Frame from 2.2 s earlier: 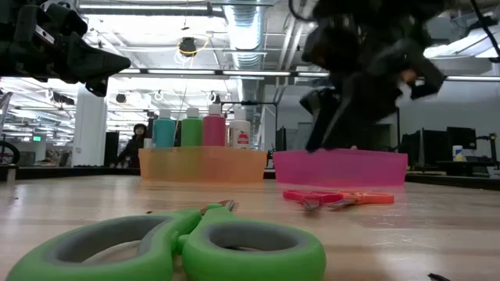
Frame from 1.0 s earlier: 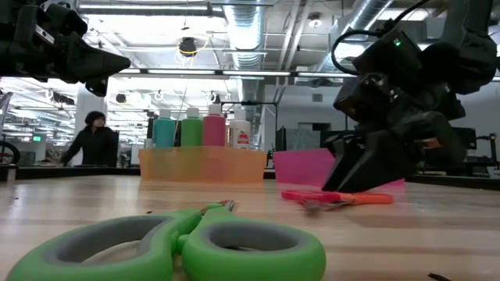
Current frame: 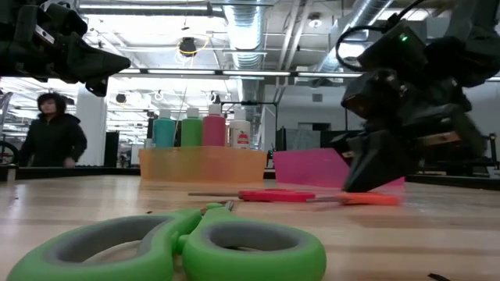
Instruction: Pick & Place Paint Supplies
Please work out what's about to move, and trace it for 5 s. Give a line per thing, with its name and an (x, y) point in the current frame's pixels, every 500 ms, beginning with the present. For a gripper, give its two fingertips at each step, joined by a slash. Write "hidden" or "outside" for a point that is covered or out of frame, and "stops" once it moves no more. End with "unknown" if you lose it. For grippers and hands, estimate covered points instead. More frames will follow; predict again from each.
orange-handled scissors: (361, 199) (359, 37) (338, 44) (316, 51) (253, 170) (253, 170) (253, 170) (255, 173) (256, 175) (260, 178) (264, 181)
robot's right gripper: (344, 197)/(344, 197) (338, 56)/(338, 56) outside (337, 19)/(337, 19) (336, 90)/(336, 90) (320, 111)/(320, 111) (259, 123)/(266, 123) (241, 174)/(256, 169) (245, 180)/(258, 176) (250, 172)/(250, 172) (249, 123)/(251, 123)

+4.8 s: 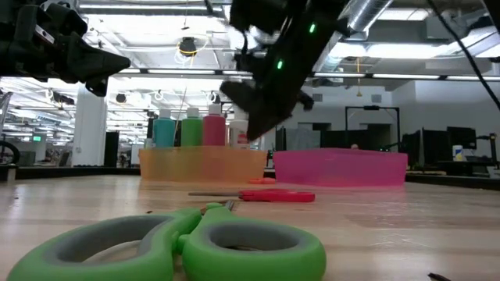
orange-handled scissors: (264, 181) (264, 181) (264, 181) (264, 181) (264, 181) (265, 183) (260, 152) (257, 167) (256, 187) (256, 188) (260, 189)
robot's right gripper: (249, 141)/(249, 141) (264, 140)/(266, 138) (265, 161)/(266, 158) (269, 184)/(268, 179) (270, 190)/(270, 187) (280, 196)/(280, 195) (266, 147)/(266, 147) (277, 132)/(277, 132) (251, 152)/(248, 151) (242, 192)/(234, 187) (253, 201)/(251, 200)

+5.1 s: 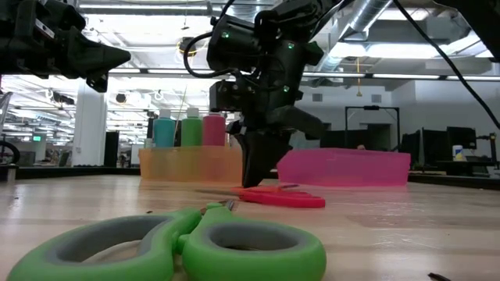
orange-handled scissors: (261, 189) (250, 170) hidden hidden hidden (326, 140) (337, 173) stops
robot's right gripper: (254, 206)/(254, 206) (239, 174)/(239, 174) (234, 43)/(234, 43) outside (297, 50)/(297, 50) (324, 148)/(324, 148) (323, 173)/(323, 173) (332, 173)/(332, 171) (312, 123)/(317, 121) (292, 97)/(295, 100) (271, 155)/(277, 154)

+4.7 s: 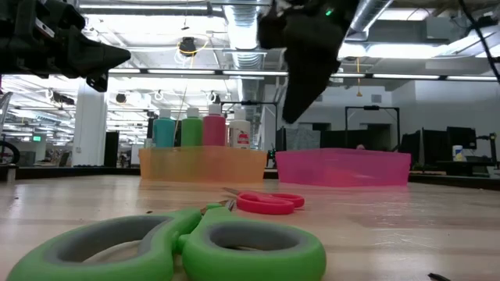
red-handled scissors: (266, 201) (266, 201) (267, 201) (278, 201) (280, 200) (283, 198) (270, 99) (298, 42) (307, 63) (317, 86) (330, 120)
robot's right gripper: (285, 123)/(288, 125) (271, 168)/(280, 167) (278, 183)/(289, 181) (298, 210)/(306, 205) (310, 217)/(312, 215) (301, 201)/(301, 201) (281, 114)/(281, 114) (310, 54)/(310, 54) (323, 69)/(323, 69) (325, 93)/(325, 93) (339, 125)/(339, 125)

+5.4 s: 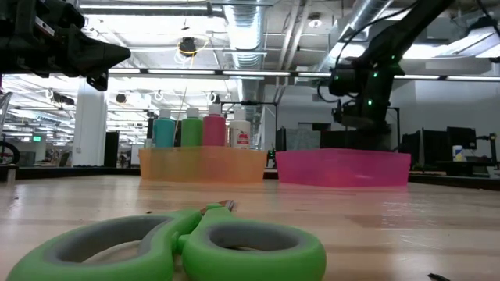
green-handled scissors: (178, 245) (178, 245) (178, 245) (178, 245) (178, 245) (184, 246) (202, 243) (264, 223) (327, 203) (331, 113) (334, 59)
robot's right gripper: (359, 164)/(359, 164) (362, 176)/(363, 175) (344, 132)/(351, 134) (295, 86)/(288, 91) (218, 36)/(192, 53) (141, 87)/(103, 106) (166, 246)/(121, 239) (280, 238)/(263, 234) (310, 230)/(308, 230) (310, 184)/(309, 184) (299, 2)/(298, 3)

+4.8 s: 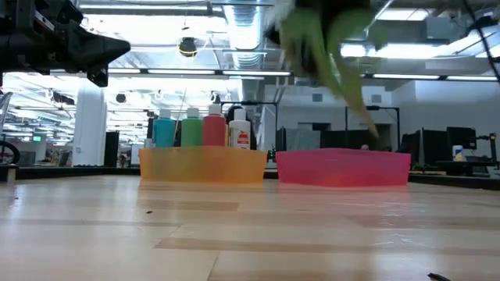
green-handled scissors: (334, 59) hidden hidden (322, 101) (332, 150) (332, 171) stops
robot's right gripper: (305, 87)/(304, 88) outside (332, 9)/(332, 9) (318, 101)/(319, 101) (319, 155)/(319, 155) (317, 161)/(318, 161) (322, 52)/(322, 57) (377, 2)/(377, 2) (376, 49)/(376, 49) (359, 59)/(359, 59) outside

